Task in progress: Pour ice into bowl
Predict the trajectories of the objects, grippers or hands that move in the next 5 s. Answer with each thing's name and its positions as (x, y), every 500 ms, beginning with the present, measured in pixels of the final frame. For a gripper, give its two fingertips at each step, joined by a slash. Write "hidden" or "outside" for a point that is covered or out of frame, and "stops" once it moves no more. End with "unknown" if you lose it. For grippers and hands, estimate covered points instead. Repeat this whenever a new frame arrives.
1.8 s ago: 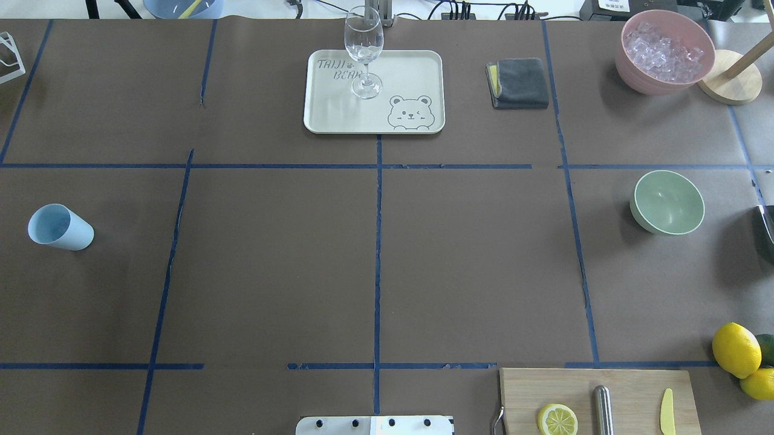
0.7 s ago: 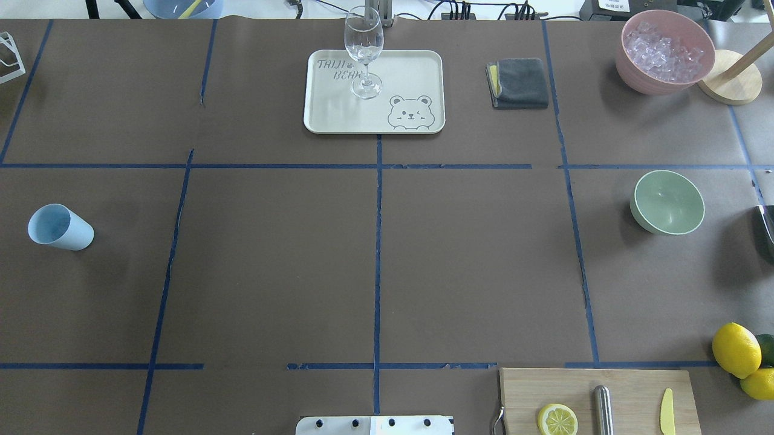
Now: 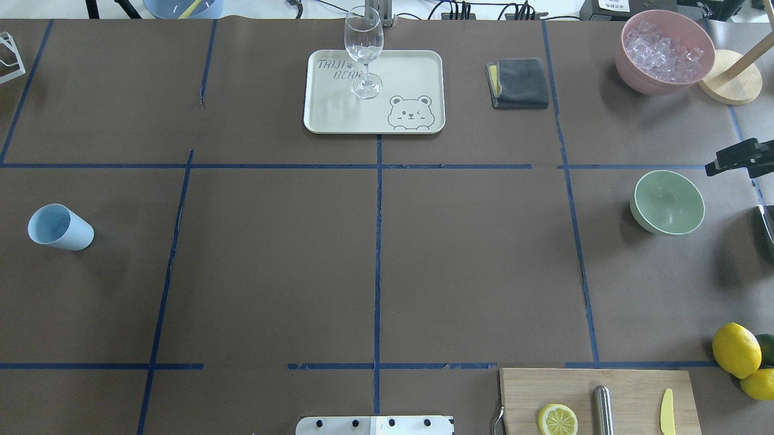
green bowl: (668, 203) (668, 203) (667, 203) (657, 197) (646, 190) (581, 167) (496, 169) (413, 192) (352, 208) (339, 213) (326, 218)
robot's left gripper: outside outside outside outside outside/(8, 174) (0, 219)/(45, 219) (13, 244)/(60, 245) (13, 251)/(60, 252) (29, 238)/(76, 237) (48, 228)/(93, 227) (56, 227)/(101, 227)
robot's right gripper: (705, 171)/(744, 173) (673, 189)/(711, 191) (673, 199)/(703, 200) (673, 202)/(684, 202) (668, 197)/(669, 197) (617, 167)/(619, 168) (505, 178)/(507, 178) (430, 204)/(432, 205) (380, 218)/(383, 218) (365, 223)/(367, 224) (359, 226)/(362, 226)

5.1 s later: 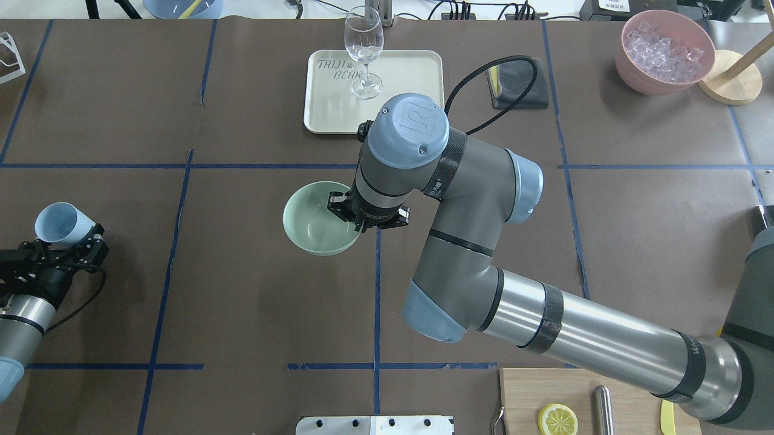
light blue cup: (66, 225) (67, 216) (61, 198) (68, 189) (77, 181) (110, 176) (151, 184) (195, 200) (204, 208) (220, 203) (222, 202)
green bowl: (323, 219) (312, 228) (285, 228) stops
small pile of ice cubes: hidden hidden hidden hidden hidden (111, 182) (150, 188) (195, 203) (214, 210) (247, 214) (269, 227)
single ice cube: hidden hidden hidden hidden hidden hidden hidden hidden hidden (261, 219) (296, 261)
robot's left gripper: (55, 227)/(100, 227) (65, 216)/(97, 216) (58, 198)/(92, 200) (64, 187)/(100, 192) (74, 174)/(113, 184) (97, 166)/(139, 178) (132, 177)/(172, 191) (173, 190)/(205, 207) (187, 188)/(203, 208) (214, 182)/(215, 203) (218, 182)/(212, 202)
robot's right gripper: (358, 227)/(360, 227) (349, 236)/(351, 236) (322, 235)/(324, 235) (303, 230)/(319, 232) (316, 204)/(363, 213) (393, 190)/(439, 196) (438, 186)/(483, 189) (444, 187)/(489, 191) stops

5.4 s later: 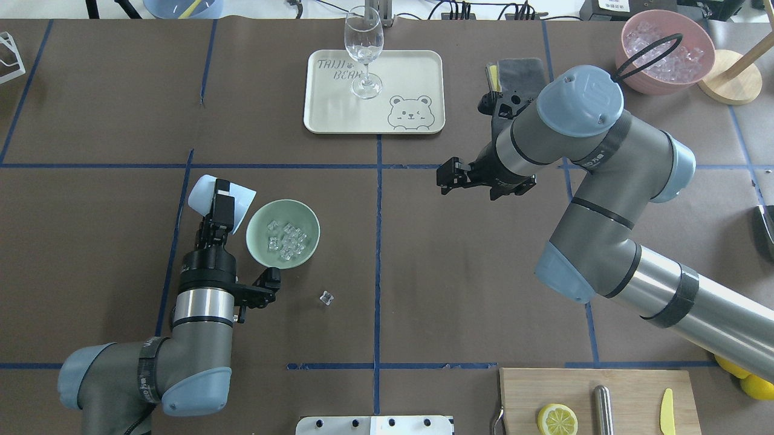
light blue cup: (223, 202) (228, 200) (234, 198) (236, 199) (220, 209) (200, 213) (157, 185) (123, 174) (88, 163) (73, 164) (68, 171)
robot's left gripper: (221, 182)/(211, 201) (223, 176)/(214, 196) (226, 174)/(227, 199) (221, 176)/(236, 204) (210, 188)/(235, 214) (178, 219)/(212, 235) (138, 186)/(177, 194) (100, 159)/(141, 165) (70, 167)/(110, 172) (61, 170)/(101, 175) (57, 176)/(96, 180)
robot's right gripper: (444, 190)/(489, 195) (441, 190)/(486, 195) (434, 193)/(479, 199) (427, 194)/(472, 200) (411, 200)/(457, 208) (397, 209)/(444, 218) (360, 216)/(406, 225) (314, 222)/(359, 233) (297, 235)/(341, 244) (302, 244)/(322, 247) (307, 231)/(309, 232)

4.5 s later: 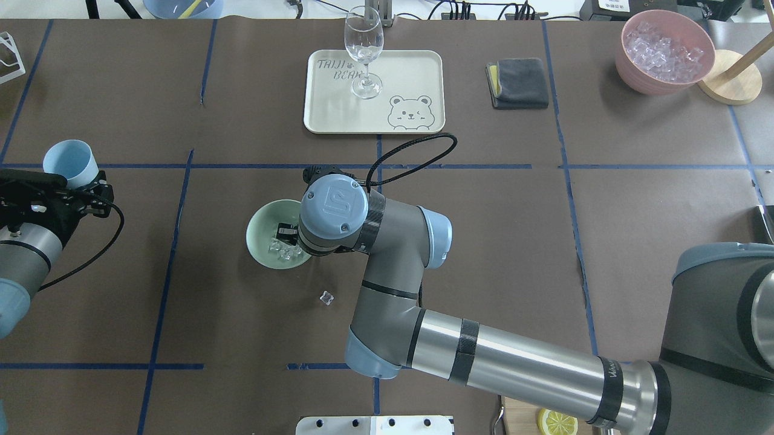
light blue cup: (73, 164) (67, 172) (36, 173) (46, 197) (56, 213) (62, 219) stops
green bowl: (283, 233) (274, 219) (312, 201) (404, 199) (452, 203) (473, 202) (498, 200) (541, 208) (584, 217) (644, 215) (663, 221)
small pile of ice cubes: (285, 244) (278, 231) (314, 215) (403, 214) (449, 217) (471, 217) (493, 214) (533, 222) (572, 229) (632, 228) (651, 233)
robot's left gripper: (61, 171)/(100, 175) (57, 176)/(95, 180) (28, 178)/(66, 178) (42, 201)/(77, 200) (49, 215)/(84, 214) (43, 219)/(89, 217) (32, 214)/(81, 213) (7, 198)/(61, 200) outside/(35, 150) outside/(13, 90) outside
robot's right gripper: (304, 244)/(319, 246) (307, 229)/(309, 229) (354, 209)/(356, 209) (438, 204)/(440, 204) (482, 206)/(485, 206) (503, 203)/(505, 203) (526, 200)/(528, 200) (553, 208)/(556, 208) (615, 217)/(617, 216) (671, 211)/(673, 210) (694, 222)/(699, 221)

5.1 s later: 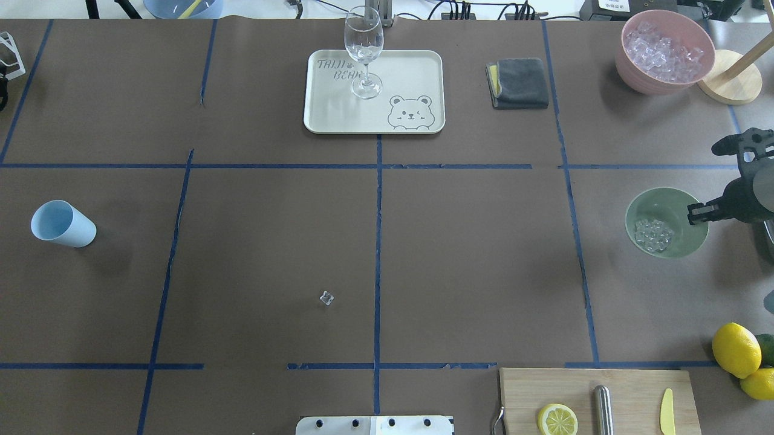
robot's right gripper: (695, 223)/(703, 222) (731, 200)/(771, 188) outside outside outside outside outside outside outside stops

